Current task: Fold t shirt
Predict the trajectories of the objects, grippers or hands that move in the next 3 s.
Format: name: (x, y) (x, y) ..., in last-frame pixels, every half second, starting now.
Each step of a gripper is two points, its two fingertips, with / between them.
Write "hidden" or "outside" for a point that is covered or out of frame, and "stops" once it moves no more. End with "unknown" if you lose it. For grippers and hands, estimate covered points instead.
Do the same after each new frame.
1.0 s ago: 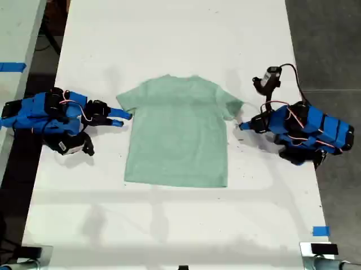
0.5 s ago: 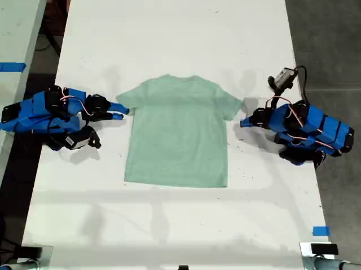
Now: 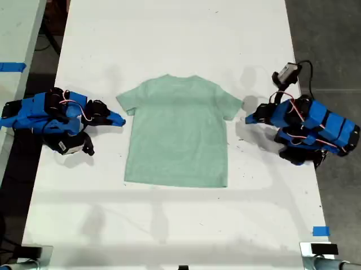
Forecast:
green t-shirt: (178, 129) (178, 129) (180, 129) (188, 126) (184, 128) stops
robot's right gripper: (250, 120)/(249, 119) (252, 97)/(239, 98) (246, 99)/(242, 99) (240, 91)/(239, 92) (200, 105)/(191, 107) (227, 90)/(217, 90) (246, 128)/(245, 127)

